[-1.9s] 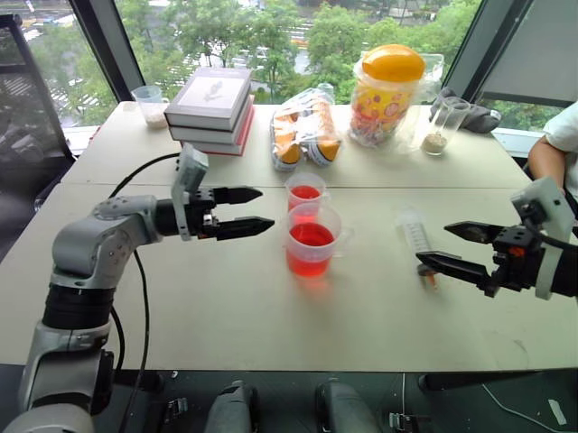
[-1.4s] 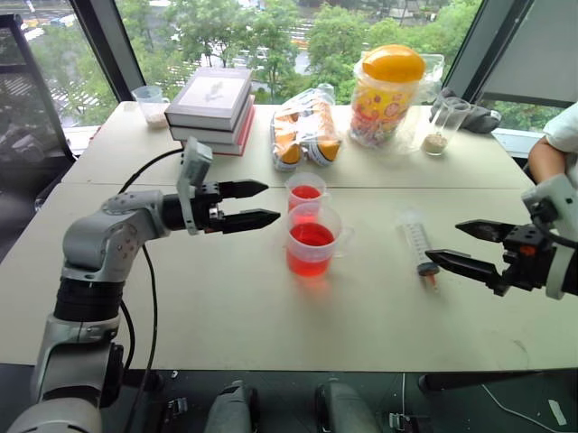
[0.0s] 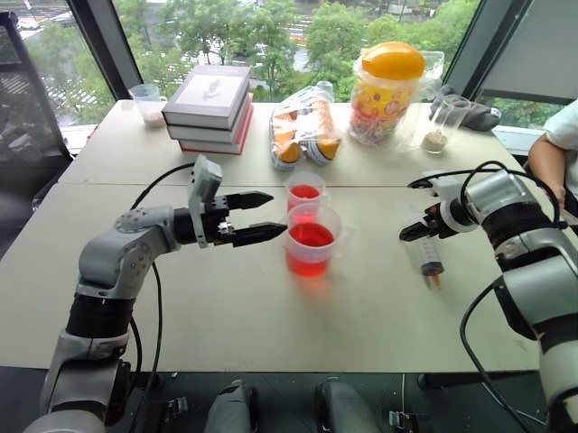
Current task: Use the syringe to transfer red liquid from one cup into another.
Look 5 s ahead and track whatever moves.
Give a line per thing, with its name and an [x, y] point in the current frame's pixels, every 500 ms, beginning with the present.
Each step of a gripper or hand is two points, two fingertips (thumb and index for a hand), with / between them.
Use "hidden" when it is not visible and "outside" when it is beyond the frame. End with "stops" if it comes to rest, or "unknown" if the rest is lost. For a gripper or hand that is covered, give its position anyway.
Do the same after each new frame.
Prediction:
clear plastic syringe: [424, 242] [414, 197] [371, 198] [328, 200] [319, 204] [324, 205] [325, 202] [325, 198] [319, 194] [323, 175] [334, 114]
left gripper: [275, 198]/[288, 226] [275, 178]/[288, 207] [292, 152]/[303, 183] [309, 126]/[319, 159] [319, 131]/[326, 164] [331, 154]/[334, 166] [333, 155]/[335, 160] [331, 147]/[333, 152] [323, 127]/[328, 147] [292, 134]/[299, 160] [268, 139]/[277, 163]
right gripper: [399, 238]/[405, 232] [391, 190]/[398, 187] [351, 192]/[367, 184] [311, 193]/[335, 182] [302, 198]/[327, 186] [306, 198]/[331, 187] [307, 196]/[333, 185] [307, 197]/[332, 185] [301, 198]/[326, 185] [303, 177]/[330, 165] [314, 112]/[344, 103]

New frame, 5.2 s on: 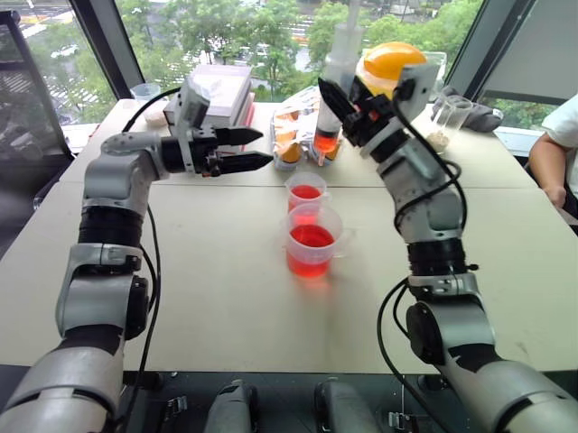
clear plastic syringe: [338, 81] [321, 121] [314, 129] [312, 131] [309, 131] [305, 128] [305, 124] [307, 122] [330, 133] [419, 191] [430, 250]
left gripper: [264, 134]/[274, 158] [289, 98]/[302, 122] [319, 77]/[339, 99] [322, 82]/[334, 95] [324, 85]/[327, 90] [320, 85]/[322, 89] [301, 82]/[311, 95] [270, 90]/[290, 117] [242, 147]/[257, 174] [259, 179]/[273, 207] [265, 190]/[277, 219]
right gripper: [318, 78]/[349, 70] [303, 121]/[332, 115] [297, 128]/[325, 121] [294, 129]/[322, 121] [291, 129]/[318, 120] [287, 123]/[314, 112] [288, 118]/[315, 105] [290, 114]/[317, 101] [312, 125]/[335, 115] [396, 180]/[403, 175] [401, 234]/[407, 227]
person's hand: [564, 197]/[561, 208] [564, 197]/[561, 208] [555, 190]/[552, 202] [553, 189]/[550, 202] [553, 189]/[550, 201] [559, 191]/[556, 203] [563, 192]/[562, 205] [566, 193]/[566, 207] [572, 197]/[574, 211] outside outside

